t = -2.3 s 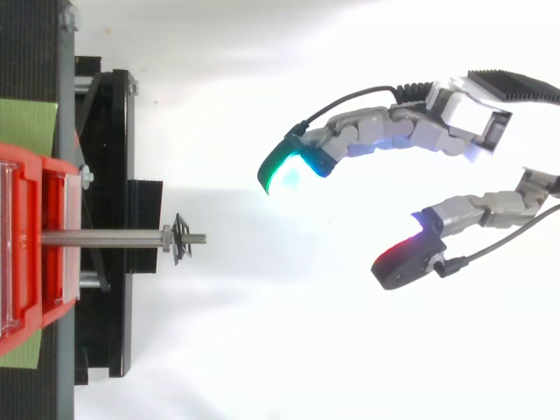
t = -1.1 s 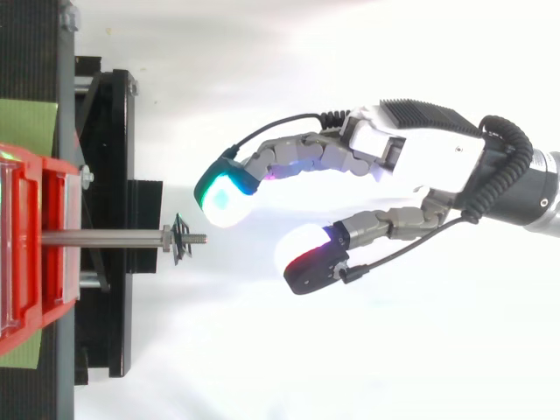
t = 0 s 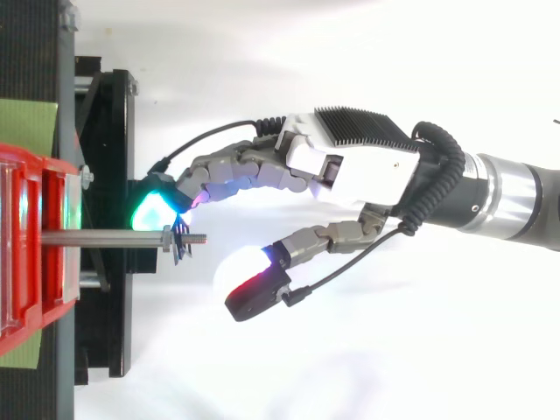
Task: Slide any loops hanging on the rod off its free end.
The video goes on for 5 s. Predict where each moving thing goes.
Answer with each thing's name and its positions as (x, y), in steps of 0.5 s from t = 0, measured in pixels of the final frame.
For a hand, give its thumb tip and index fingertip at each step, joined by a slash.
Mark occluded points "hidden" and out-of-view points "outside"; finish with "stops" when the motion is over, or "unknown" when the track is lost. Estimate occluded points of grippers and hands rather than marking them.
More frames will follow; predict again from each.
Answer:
robot hand with glowing fingertips: (220, 293)/(147, 240) (191, 292)/(122, 245) (185, 311)/(112, 270) (205, 307)/(131, 269) (220, 296)/(144, 259) (222, 288)/(142, 250) (223, 289)/(145, 252) (216, 298)/(140, 255) (207, 299)/(134, 254) (211, 296)/(143, 250) (213, 296)/(150, 251)

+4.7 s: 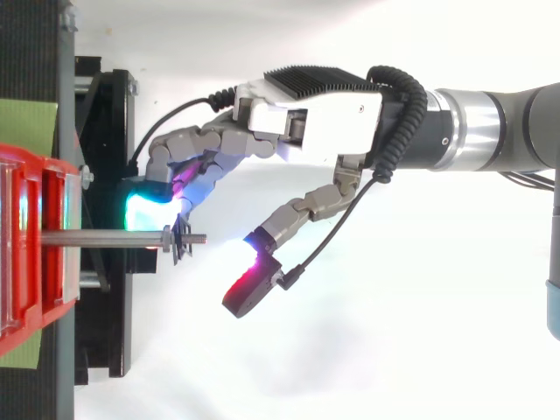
robot hand with glowing fingertips: (214, 295)/(149, 248) (212, 296)/(152, 254) (209, 298)/(154, 260) (207, 298)/(158, 265) (205, 294)/(163, 266) (201, 290)/(168, 267) (200, 287)/(169, 269) (196, 287)/(168, 273) (202, 280)/(173, 265) (207, 272)/(178, 257) (212, 280)/(180, 259)

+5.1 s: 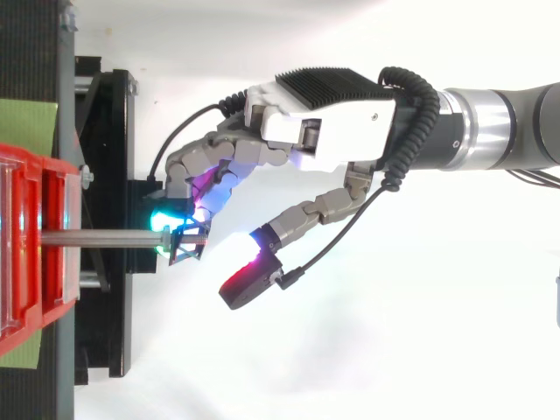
black lattice loop: (190, 239) (193, 240) (192, 240) (191, 239) (193, 238) (194, 243) (204, 253) (223, 250) (251, 257) (261, 256) (270, 276)
robot hand with glowing fingertips: (213, 283)/(179, 261) (210, 283)/(185, 265) (205, 283)/(179, 265) (198, 277)/(178, 265) (199, 276)/(179, 263) (202, 281)/(184, 266) (218, 287)/(202, 271) (239, 289)/(220, 274) (267, 292)/(246, 276) (276, 293)/(251, 277) (280, 309)/(254, 288)

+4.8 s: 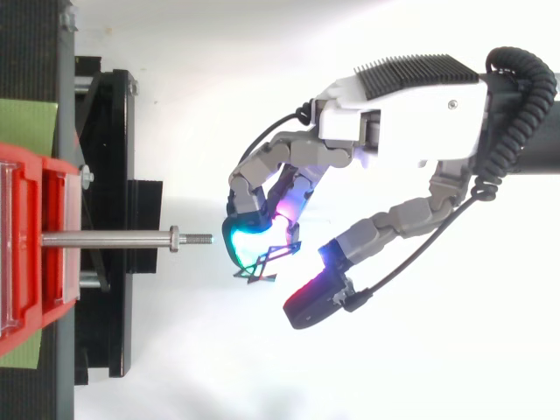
black lattice loop: (266, 262) (276, 297) (272, 312) stops
robot hand with glowing fingertips: (279, 298)/(252, 279) (282, 324)/(257, 300) (273, 341)/(254, 318) (269, 343)/(253, 322) (265, 346)/(252, 326) (255, 335)/(251, 325) (258, 341)/(251, 325) (257, 342)/(250, 326) (257, 343)/(250, 328) (258, 346)/(250, 330) (258, 349)/(251, 333)

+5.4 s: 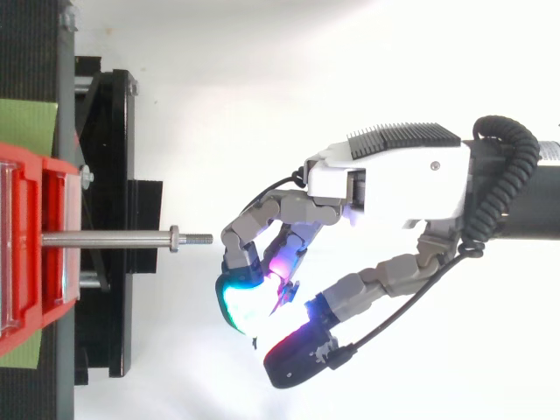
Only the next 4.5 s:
black lattice loop: (271, 313) (273, 309) (272, 300) (269, 291) (266, 284) stops
robot hand with glowing fingertips: (259, 352)/(251, 335) (257, 349)/(254, 334) (254, 337)/(256, 325) (253, 334)/(254, 323) (254, 336)/(252, 325) stops

